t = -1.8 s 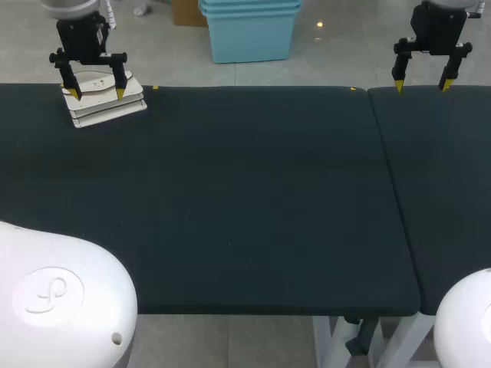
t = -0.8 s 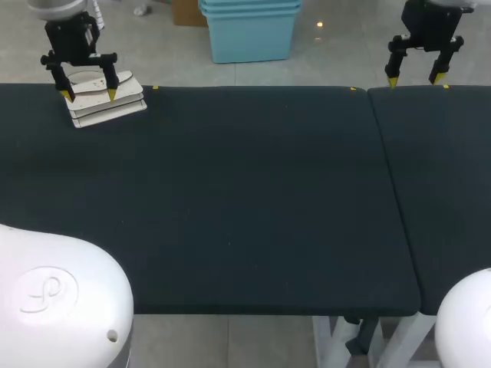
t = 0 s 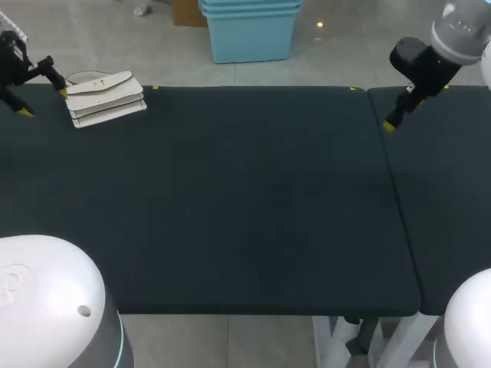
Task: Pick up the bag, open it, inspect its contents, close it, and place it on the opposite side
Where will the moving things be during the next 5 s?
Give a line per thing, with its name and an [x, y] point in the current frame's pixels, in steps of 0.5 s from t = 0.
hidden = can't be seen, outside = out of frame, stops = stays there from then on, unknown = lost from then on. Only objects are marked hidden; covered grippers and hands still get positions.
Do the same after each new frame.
robot's left gripper: [46, 102] [44, 104] [45, 103] [47, 98] [46, 94] [49, 99] [60, 100] [66, 103] [64, 104] [68, 101] [71, 102]
robot's right gripper: [403, 113] [381, 140] [378, 149] [364, 152] [360, 156] stops

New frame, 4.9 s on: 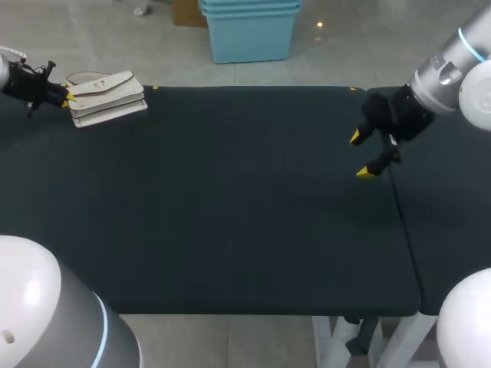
white handbag: [106, 98] [114, 105] [122, 115] [127, 124] [135, 130] [149, 135] [161, 141] [165, 145] stops
robot's left gripper: [70, 101] [76, 107] [86, 112] [92, 121] [92, 121] [106, 126] [125, 131] [126, 134] stops

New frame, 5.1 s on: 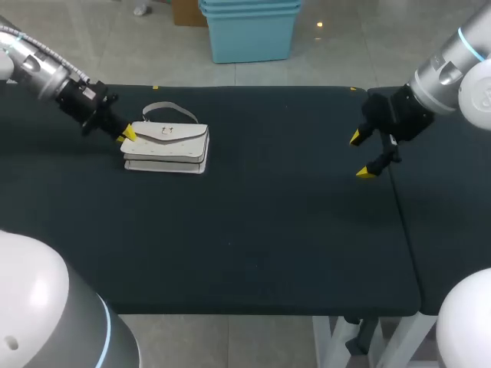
white handbag: [166, 146] [172, 148] [190, 152] [210, 156] [235, 161] [259, 166] [275, 169] stops
robot's left gripper: [129, 137] [135, 138] [140, 140] [176, 149] [202, 150] [226, 156] [239, 158] [239, 158] [238, 158] [224, 145] [207, 128]
robot's right gripper: [360, 156] [360, 156] [360, 156] [360, 156] [360, 156] [360, 156] [360, 156] [362, 152] [361, 154] [359, 146] [337, 145]

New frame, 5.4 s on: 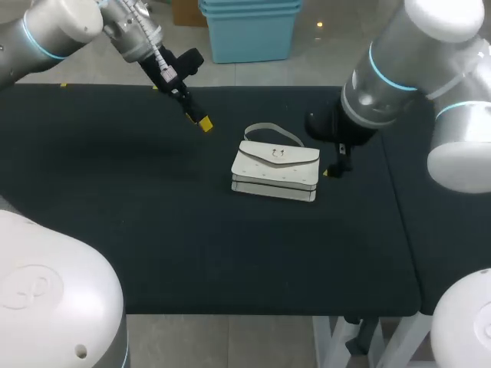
robot's left gripper: [201, 120] [202, 117] [210, 109] [215, 111] [218, 123] [215, 128] [219, 133] [223, 135] [223, 137] [235, 144] [241, 154]
robot's right gripper: [330, 150] [325, 157] [318, 167] [306, 172] [300, 177] [303, 176] [305, 175] [303, 178] stops

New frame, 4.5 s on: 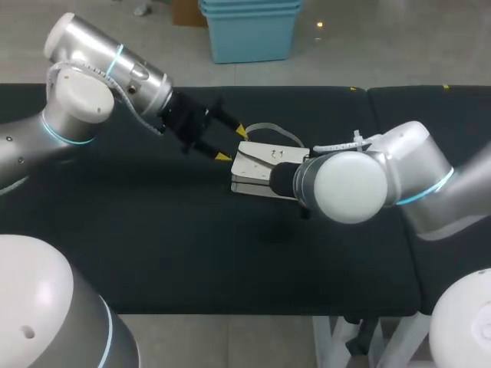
robot's left gripper: [235, 144] [241, 154] [250, 156] [259, 156] [258, 143] [258, 128] [259, 126] [259, 134] [270, 133] [275, 133] [275, 132]

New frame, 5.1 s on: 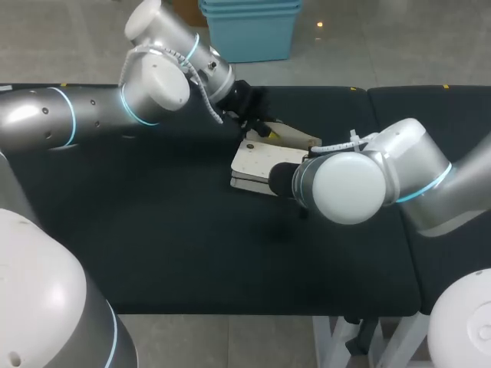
white handbag: [276, 160] [274, 159] [272, 159] [278, 154] [284, 150] [279, 147] [285, 141] [285, 140] [286, 143] [284, 145] [284, 148]
robot's left gripper: [275, 132] [274, 131] [274, 130] [273, 124] [275, 116] [273, 111] [279, 103] [281, 98] [280, 102] stops
robot's right gripper: [302, 180] [301, 178] [305, 166] [311, 152] [310, 143] [315, 137] [314, 127] [310, 121] [310, 123] [305, 129] [302, 140]

